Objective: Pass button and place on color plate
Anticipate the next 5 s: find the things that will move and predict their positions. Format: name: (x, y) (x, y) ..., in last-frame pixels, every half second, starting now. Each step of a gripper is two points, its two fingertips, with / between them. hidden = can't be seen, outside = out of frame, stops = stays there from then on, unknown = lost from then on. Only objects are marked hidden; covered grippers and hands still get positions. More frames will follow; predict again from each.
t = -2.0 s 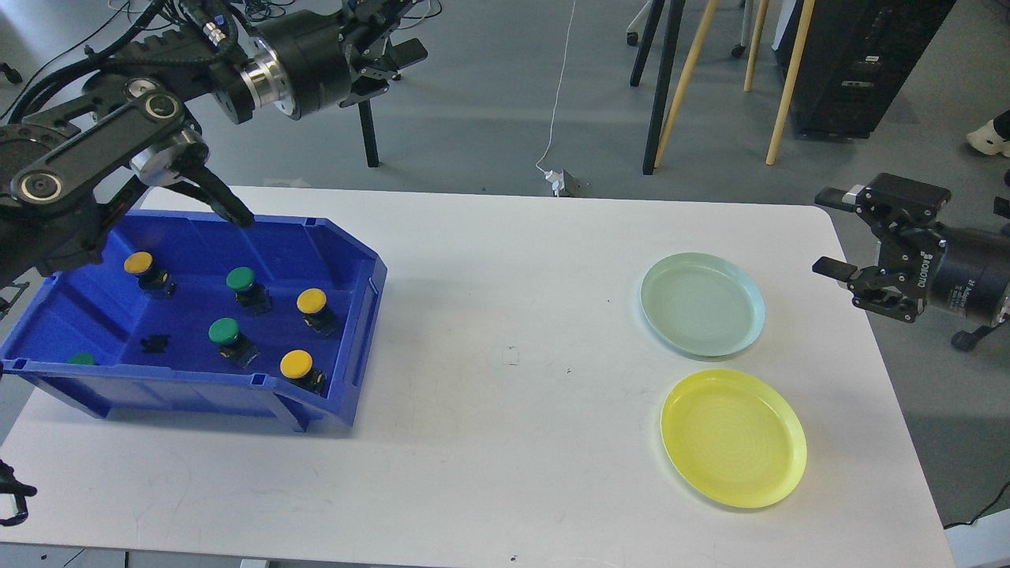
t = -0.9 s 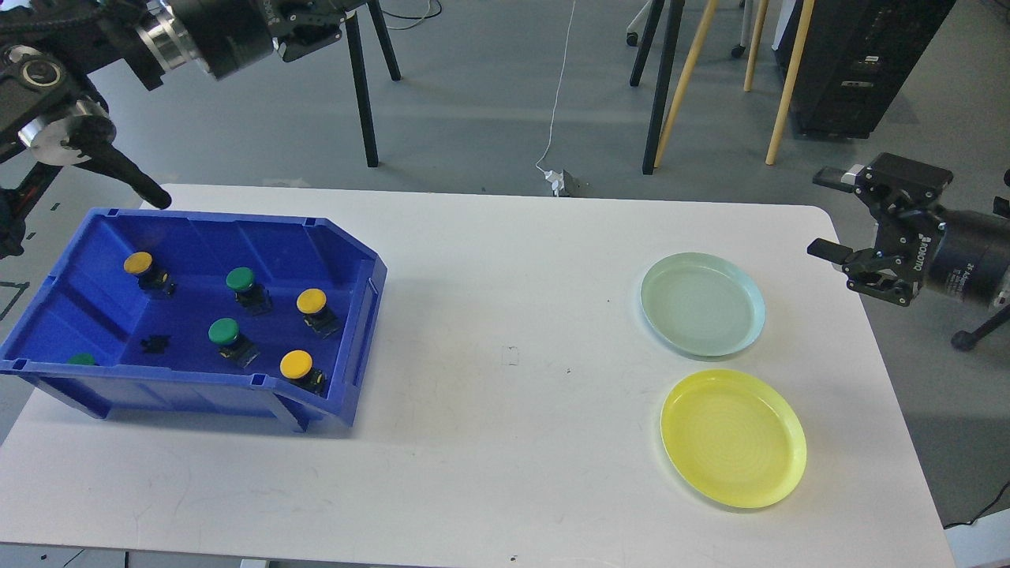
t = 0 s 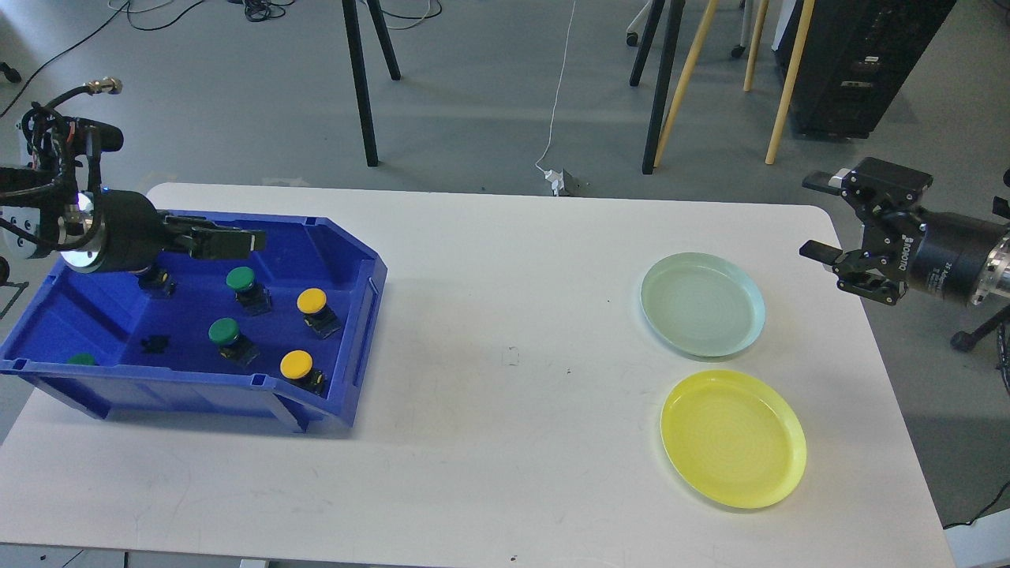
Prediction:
green push button: (234, 342) (234, 342) (234, 342) (235, 342) (227, 323) (205, 276) (230, 99) (383, 6) (487, 22) (526, 45) (537, 58)
robot's left gripper: (250, 245)/(192, 233) (235, 309)/(177, 297) (243, 324)/(190, 314) (235, 340)/(188, 330) (221, 337)/(206, 334) (196, 280)/(180, 276) (184, 78)/(169, 78) outside (467, 14)/(453, 19) (515, 46)/(502, 50) (517, 51)/(504, 55)
robot's right gripper: (808, 182)/(803, 245) (793, 187)/(790, 249) (786, 195)/(785, 256) (780, 196)/(780, 257) (769, 201)/(771, 260) (751, 198)/(754, 256) (697, 164)/(694, 224) (624, 84)/(602, 154) (558, 47)/(522, 121) (549, 36)/(507, 109) (534, 39)/(508, 83)

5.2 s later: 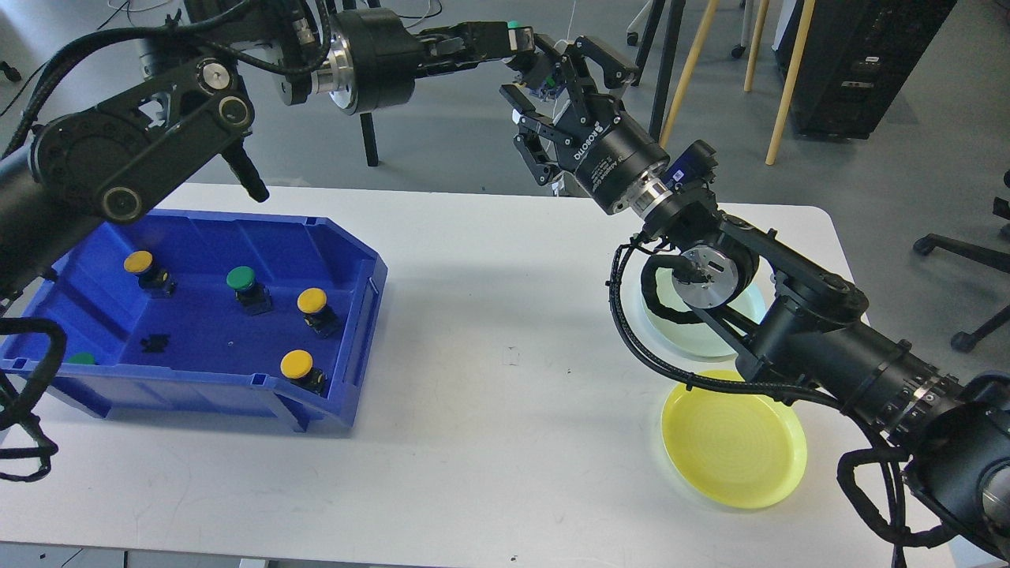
green push button: (535, 60) (533, 76) (519, 88) (558, 112) (653, 181) (704, 249) (734, 281) (732, 287) (694, 278) (659, 280) (668, 281)
robot's left gripper: (514, 51)/(501, 55) (508, 52)/(493, 56) (507, 40)/(455, 59) (493, 38)/(442, 58) (477, 31)/(427, 52) (475, 26)/(424, 48) (455, 12)/(405, 36) (449, 2)/(399, 28) outside/(387, 23) outside/(363, 14) (306, 60)/(255, 76)
robot's right gripper: (520, 49)/(508, 71) (514, 68)/(512, 72) (514, 69)/(512, 73) (553, 92)/(550, 95) (648, 162)/(646, 166) (699, 230)/(697, 234) (754, 275)/(750, 280) (738, 259)/(725, 283) (747, 253)/(728, 287) (723, 238)/(699, 281) (708, 173)/(681, 219)

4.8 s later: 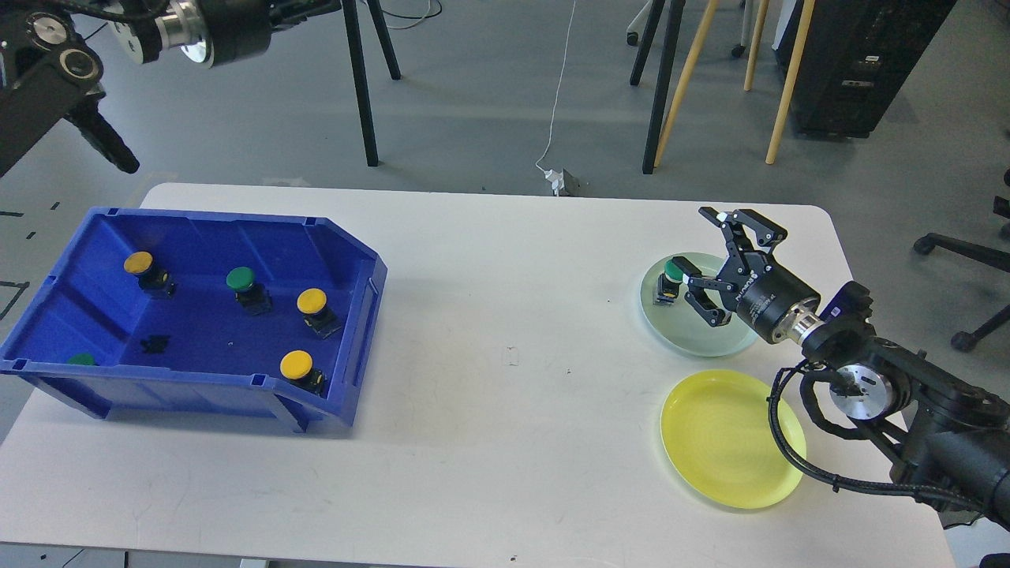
yellow push button: (317, 312) (317, 312) (317, 312) (317, 312) (317, 312) (317, 312) (320, 311) (308, 282) (294, 245) (353, 168) (421, 111)
robot's left gripper: outside/(315, 14) (256, 191)/(200, 194) (255, 328)/(199, 313) (296, 330)/(244, 309) (324, 308)/(273, 288) (331, 310)/(285, 294) (319, 305)/(297, 297) (314, 302)/(301, 297) (285, 232)/(270, 227) (361, 51)/(347, 55) (433, 58)/(420, 63)
robot's right gripper: (701, 202)/(675, 247) (736, 137)/(707, 185) (735, 131)/(707, 180) (735, 134)/(707, 183) (732, 137)/(705, 186) (731, 139)/(705, 188) (732, 137)/(705, 186) (733, 140)/(707, 188) (711, 146)/(685, 195) (606, 102)/(578, 157) (495, 62)/(466, 124)

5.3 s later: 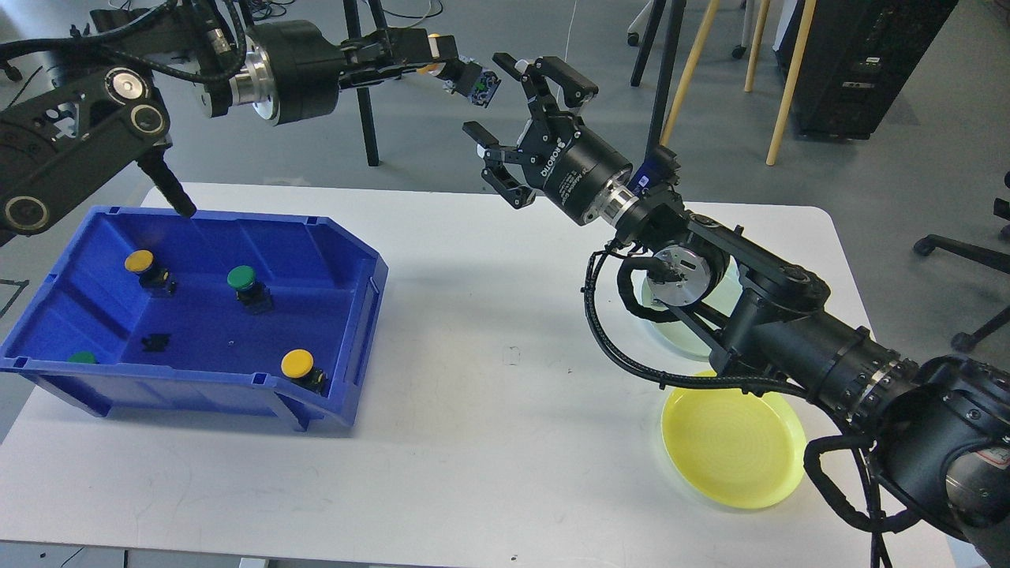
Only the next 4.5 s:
yellow push button: (462, 76) (473, 76) (472, 74) (459, 87) (529, 161) (651, 312) (725, 405) (740, 419) stops
robot's left gripper: (441, 61)/(428, 66) (451, 63)/(438, 69) (449, 55)/(428, 65) (444, 62)/(394, 80) (370, 53)/(320, 74) (369, 40)/(319, 63) (386, 16)/(335, 41) (382, 3)/(332, 30) outside/(337, 13) outside
robot's right gripper: (495, 59)/(468, 119) (489, 61)/(477, 85) (480, 73)/(477, 78) (477, 75)/(474, 80) (552, 174)/(551, 179) (672, 322)/(672, 327) (741, 413)/(741, 425) (754, 401)/(754, 456) (777, 321)/(766, 384) (867, 68)/(823, 138)

